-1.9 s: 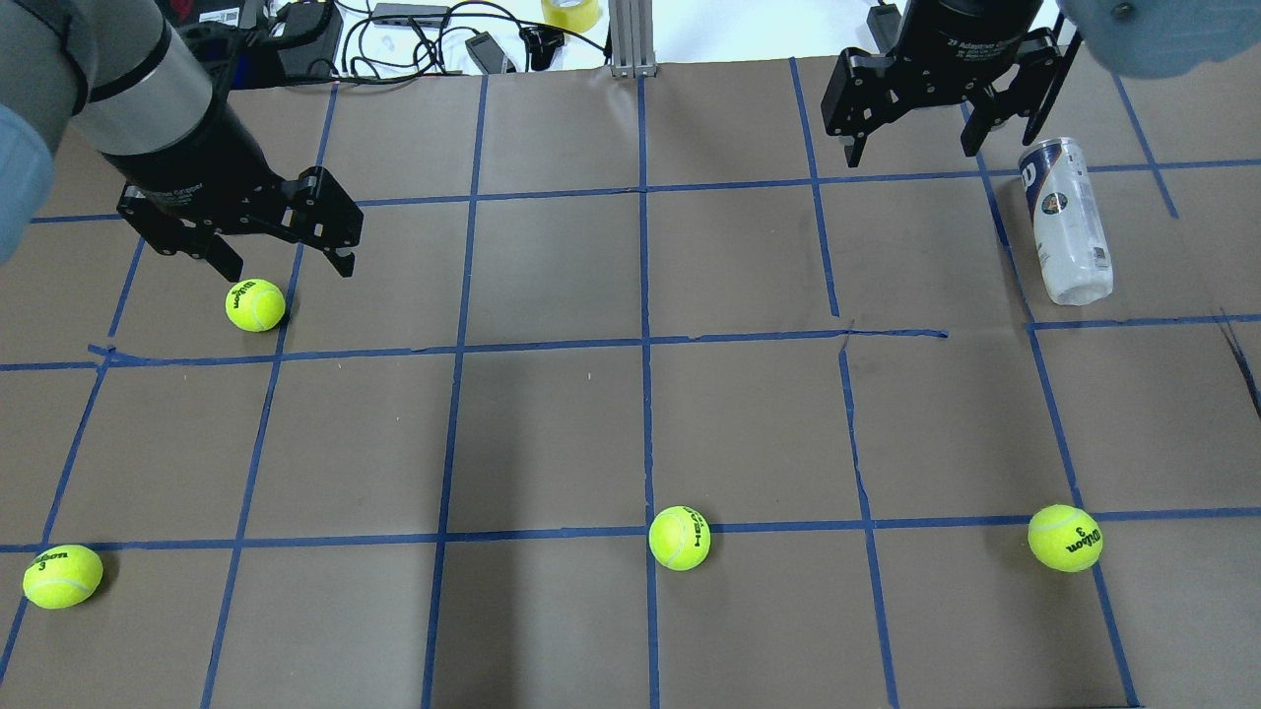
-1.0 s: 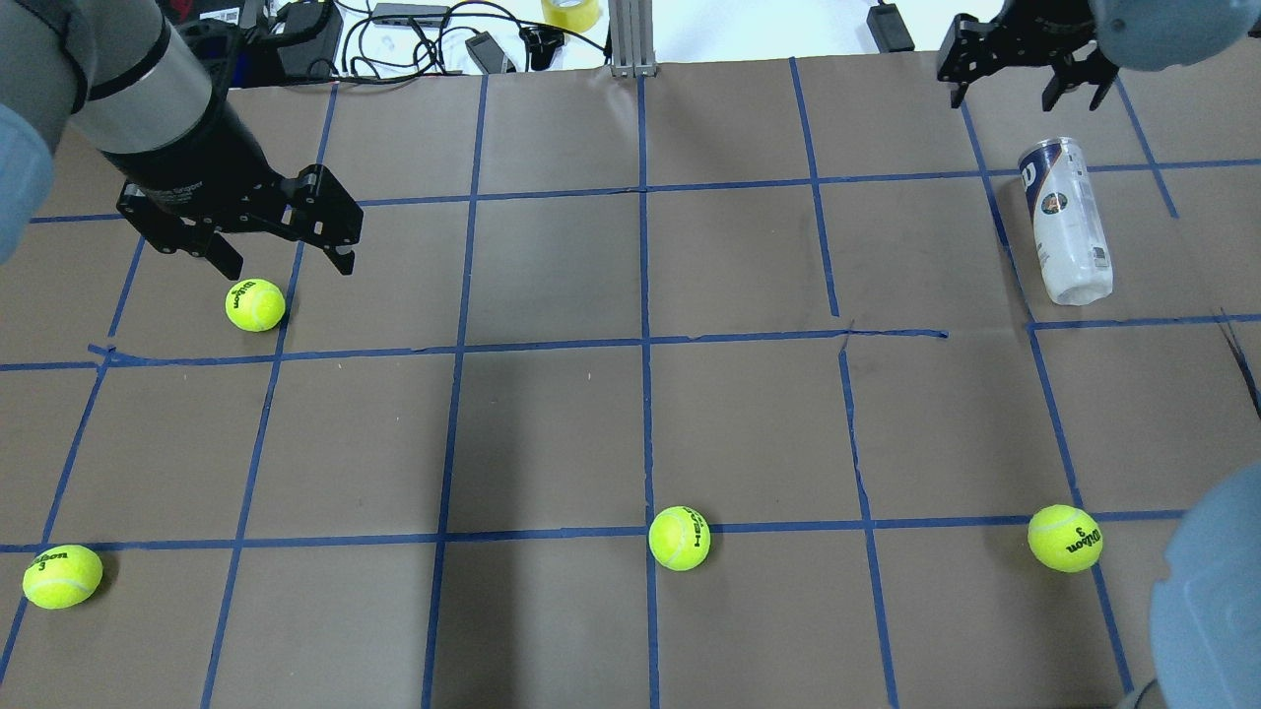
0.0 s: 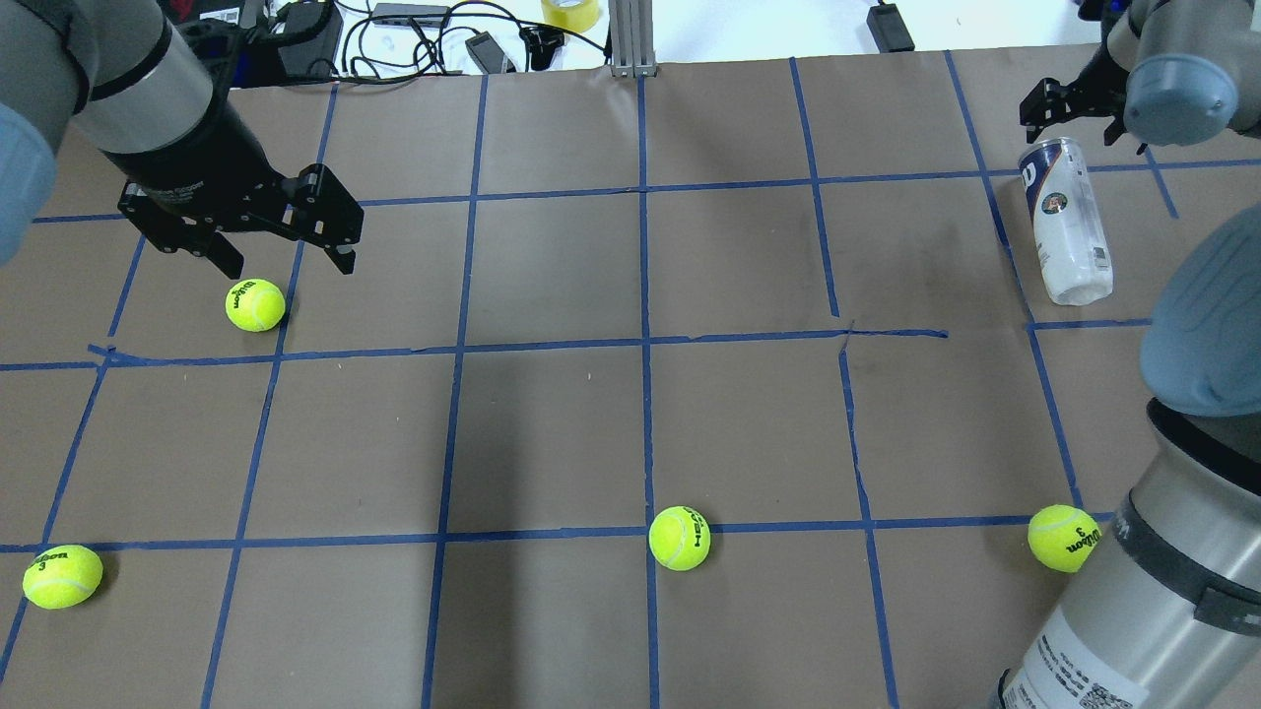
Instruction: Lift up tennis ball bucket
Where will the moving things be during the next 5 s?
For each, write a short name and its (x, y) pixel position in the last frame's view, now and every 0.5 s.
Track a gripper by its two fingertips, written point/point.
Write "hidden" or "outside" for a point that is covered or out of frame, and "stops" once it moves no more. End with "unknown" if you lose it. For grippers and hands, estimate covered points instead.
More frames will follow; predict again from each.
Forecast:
white and blue tennis ball can: (1066, 221) (1066, 221) (1066, 220) (1068, 201) (1020, 180) (892, 169) (731, 222) (650, 256) hidden hidden (591, 295)
robot's left gripper: (244, 271)/(346, 265) (243, 271)/(346, 265) (243, 271)/(346, 265) (243, 270)/(346, 264) (242, 270)/(345, 264) (240, 268)/(343, 262) (226, 259)/(329, 255) stops
robot's right gripper: (1036, 132)/(1109, 135) (1023, 161)/(1092, 161) (1022, 162)/(1089, 162) (1027, 162)/(1082, 161) (979, 118)/(1036, 111) (801, 126)/(848, 98) (619, 215)/(650, 170) (552, 282)/(567, 230) (529, 316)/(534, 263) (523, 310)/(527, 244) (568, 240)/(591, 174)

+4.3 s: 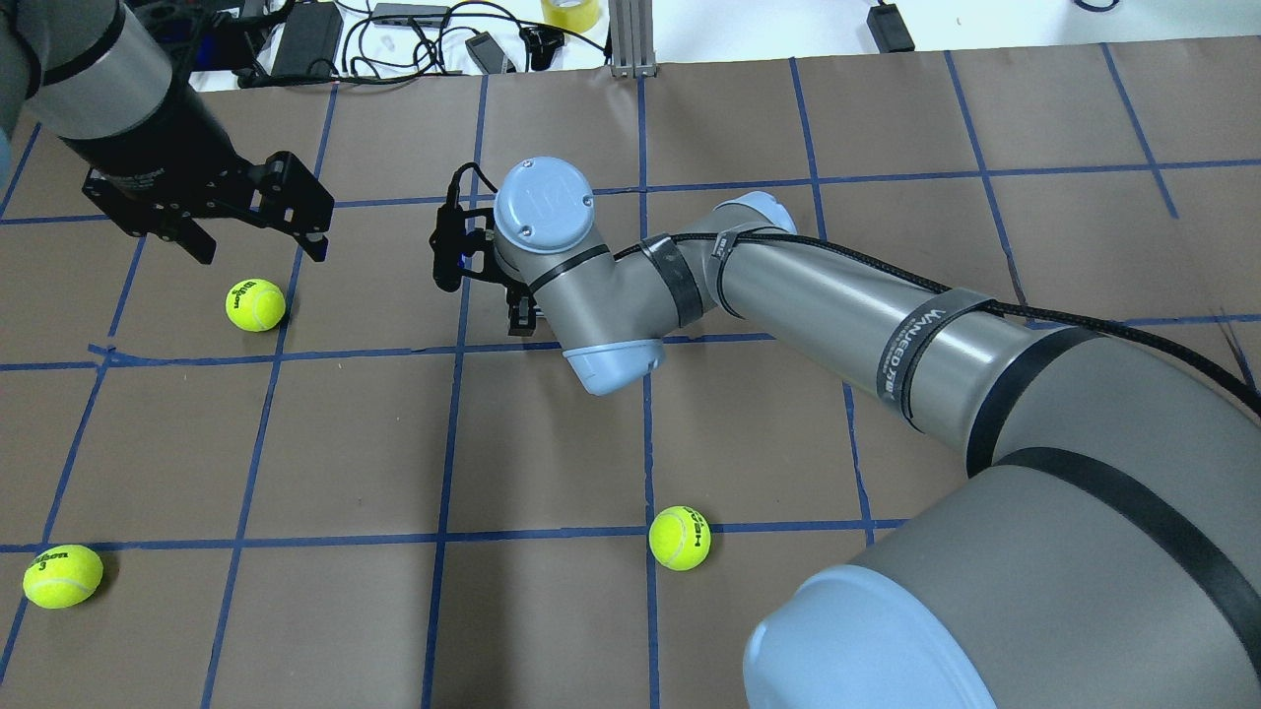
robot's left gripper: (216, 256)/(319, 252) (216, 256)/(319, 252) (219, 258)/(321, 254) (226, 259)/(327, 253) (306, 254)/(393, 239) (373, 261)/(445, 246) (423, 267)/(484, 248) (464, 280)/(517, 258) (490, 289)/(540, 264) (508, 302)/(556, 273) (531, 296)/(561, 274)
robot's right gripper: (521, 313)/(524, 252) (540, 275)/(553, 208) (646, 179)/(682, 117) (815, 108)/(881, 54) (898, 177)/(1000, 147) (924, 243)/(1036, 223) (921, 203)/(1032, 186) (918, 204)/(1030, 187) stops

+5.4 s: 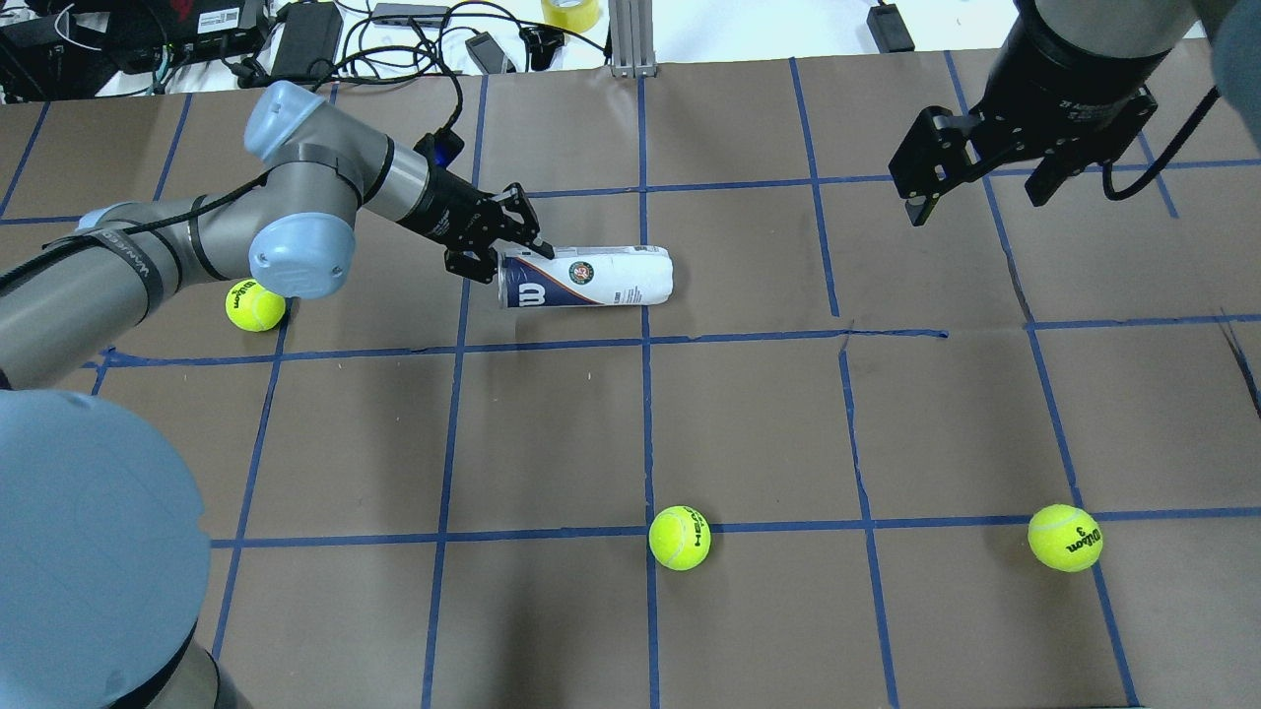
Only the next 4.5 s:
white and blue tennis ball can: (583, 276) (519, 209) stops
robot's left gripper: (532, 245)/(544, 232) (506, 161)/(509, 158) (489, 139)/(493, 138) (528, 155)/(532, 154) (540, 169)/(546, 169) (516, 164)/(573, 163) (483, 138)/(566, 136) (379, 110)/(473, 114) (252, 160)/(356, 165) (214, 216)/(320, 215)

